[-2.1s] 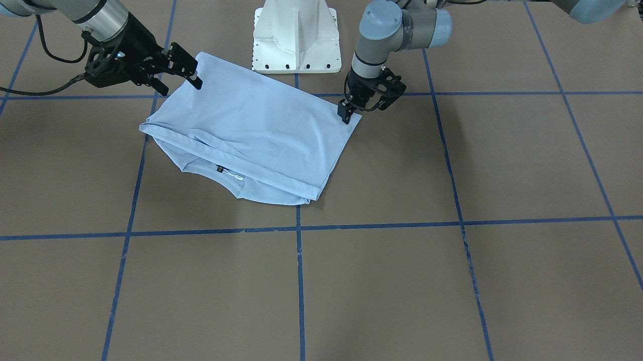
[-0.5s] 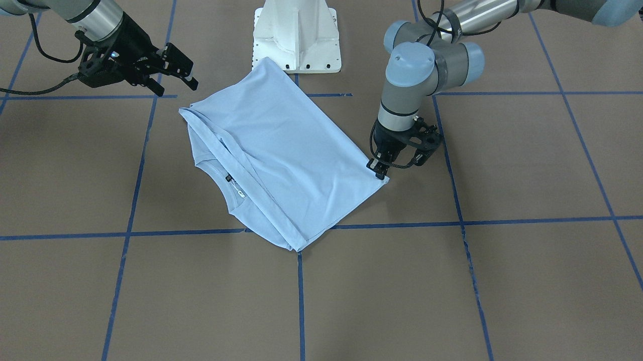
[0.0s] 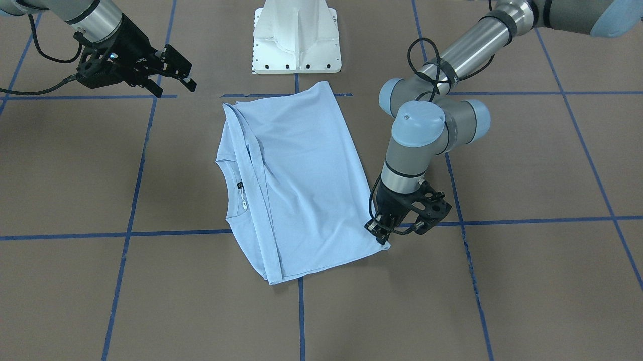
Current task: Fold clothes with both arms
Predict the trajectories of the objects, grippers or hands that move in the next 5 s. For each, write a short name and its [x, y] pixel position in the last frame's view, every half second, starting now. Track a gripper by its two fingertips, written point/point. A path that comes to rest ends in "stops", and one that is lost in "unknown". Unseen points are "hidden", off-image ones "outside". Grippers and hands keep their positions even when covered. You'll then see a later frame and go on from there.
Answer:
light blue T-shirt: [295, 185] [297, 195] [299, 206] [301, 210] stops
robot's left gripper: [381, 241]/[381, 241] [361, 283]/[360, 283] [366, 292]/[366, 292] [373, 296]/[372, 296] [378, 285]/[357, 296] [397, 239]/[365, 251] [419, 195]/[385, 205] [422, 191]/[389, 201] stops
robot's right gripper: [194, 90]/[163, 95] [191, 91]/[160, 96] [190, 95]/[159, 99] [190, 98]/[159, 101] [192, 101]/[161, 104] [213, 109]/[180, 112] [265, 114]/[230, 119] [276, 116]/[245, 126] [277, 116]/[250, 127] [271, 121]/[258, 127] [270, 121]/[257, 126]

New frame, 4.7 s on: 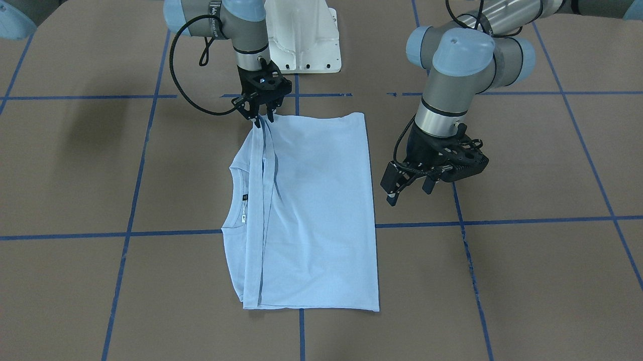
light blue T-shirt: [304, 214] [304, 214] [304, 214] [304, 214] [304, 214] [302, 211] [295, 205] [291, 202] stops
robot's right gripper: [271, 121]/[258, 127] [269, 121]/[257, 126] [268, 120]/[258, 125] [265, 121]/[260, 124] [262, 123]/[262, 123] [254, 126]/[254, 126] [229, 114]/[229, 114] [239, 113]/[218, 116] [258, 143]/[223, 148] [265, 168]/[234, 173] [259, 179]/[240, 183]

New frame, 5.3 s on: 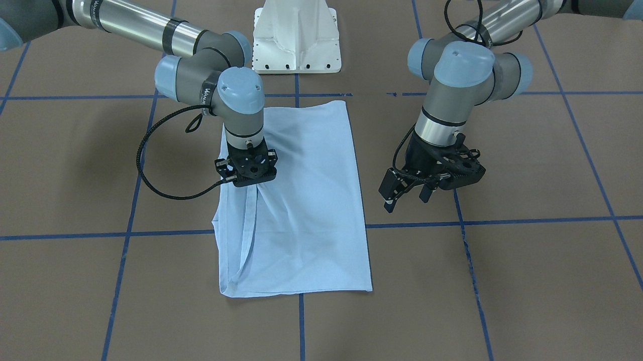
robot's left gripper: [421, 201]/[389, 209] [420, 200]/[387, 209] [418, 200]/[386, 209] [417, 200]/[385, 208] [413, 196]/[380, 203] [405, 189]/[371, 193] stops
robot's right gripper: [257, 180]/[239, 184] [248, 184]/[231, 188] [230, 190]/[213, 194] [224, 194]/[210, 198] [244, 202]/[228, 206] [252, 213]/[236, 218] [250, 219]/[237, 223] [252, 224]/[242, 227] [241, 231]/[241, 231] [227, 236]/[227, 236] [230, 239]/[201, 249]

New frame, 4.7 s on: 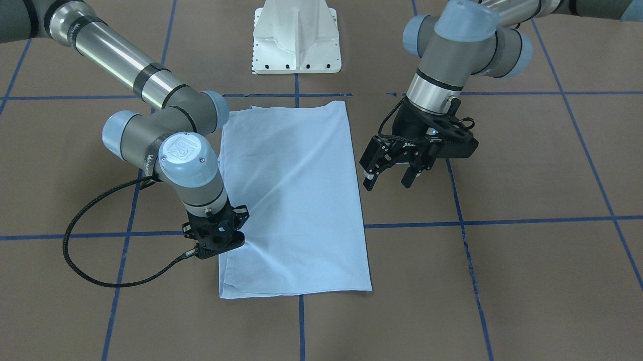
robot's left gripper: [404, 186]/[369, 188] [405, 188]/[371, 190] [406, 186]/[371, 188] [371, 149]/[343, 156] [349, 115]/[328, 127] [352, 102]/[331, 116] [349, 99]/[330, 112] [349, 102]/[331, 114] [344, 106]/[334, 113] [340, 110]/[339, 111] [343, 98]/[342, 98]
robot's right gripper: [226, 237]/[222, 238] [233, 241]/[197, 253] [249, 242]/[209, 256] [252, 201]/[213, 210] [245, 161]/[209, 168] [245, 158]/[209, 165] [245, 159]/[209, 165] [246, 159]/[210, 165] [246, 159]/[210, 165] [246, 159]/[210, 165] [259, 149]/[224, 150]

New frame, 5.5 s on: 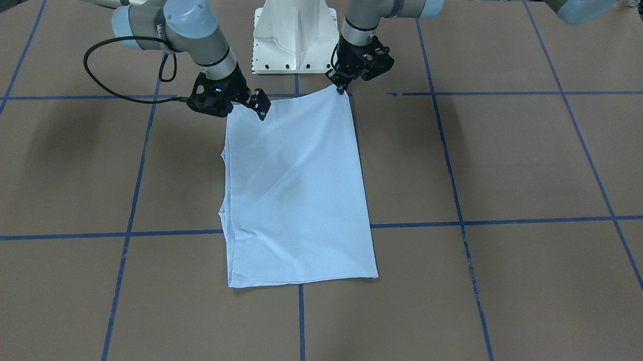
light blue T-shirt: [295, 193] [295, 192] [296, 191] [296, 190] [296, 189] [296, 188] [296, 188] [296, 188] [296, 187] [298, 176] [299, 165]
robot's right gripper: [262, 118]/[232, 111] [263, 103]/[234, 95] [271, 110]/[242, 102] [268, 114]/[240, 105] [264, 113]/[236, 104] [264, 111]/[238, 102] [263, 107]/[247, 102] [257, 103]/[256, 103] [257, 104]/[256, 104] [258, 104]/[257, 104] [262, 91]/[261, 91]

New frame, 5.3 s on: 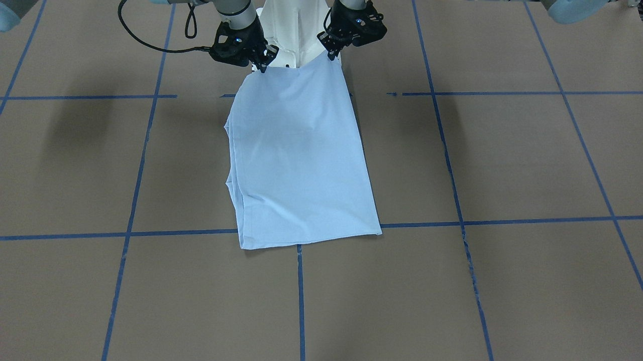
light blue T-shirt: [299, 157] [302, 160] [304, 162] [306, 166] [306, 174] [306, 182] stops
robot's left gripper: [331, 59]/[330, 60] [333, 41]/[332, 42] [339, 62]/[338, 63] [346, 101]/[345, 101] [355, 152]/[354, 152] [388, 217]/[376, 224] [401, 214]/[373, 229] [439, 206]/[408, 216] [561, 212]/[523, 214] outside/[641, 180] outside
robot's right gripper: [263, 71]/[262, 71] [261, 61]/[260, 61] [264, 89]/[263, 89] [267, 119]/[266, 119] [275, 167]/[274, 166] [279, 229]/[262, 222] [282, 234]/[247, 222] [257, 224]/[218, 217] [126, 231]/[77, 233] outside outside

